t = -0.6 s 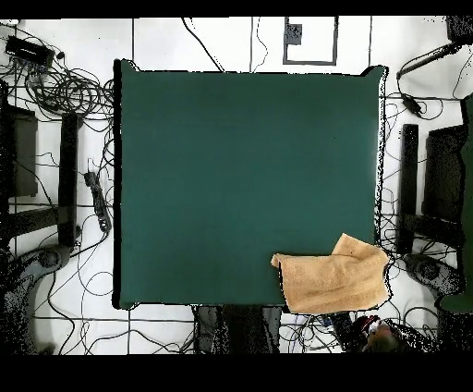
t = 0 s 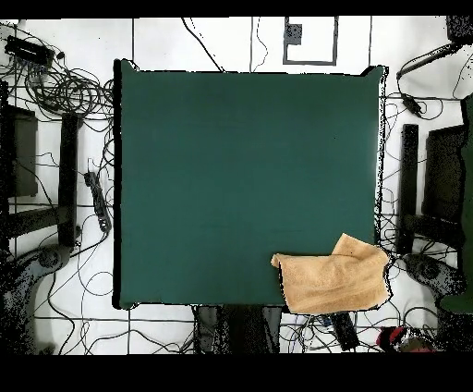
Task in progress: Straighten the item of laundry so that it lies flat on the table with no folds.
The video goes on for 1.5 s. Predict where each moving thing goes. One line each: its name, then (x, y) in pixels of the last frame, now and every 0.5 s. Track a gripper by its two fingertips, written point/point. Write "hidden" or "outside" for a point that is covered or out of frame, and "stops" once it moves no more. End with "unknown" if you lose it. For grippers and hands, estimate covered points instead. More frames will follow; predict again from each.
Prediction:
gripper: (392, 329)/(405, 341) (378, 312)/(392, 319) (345, 298)/(358, 303) (319, 296)/(332, 298)

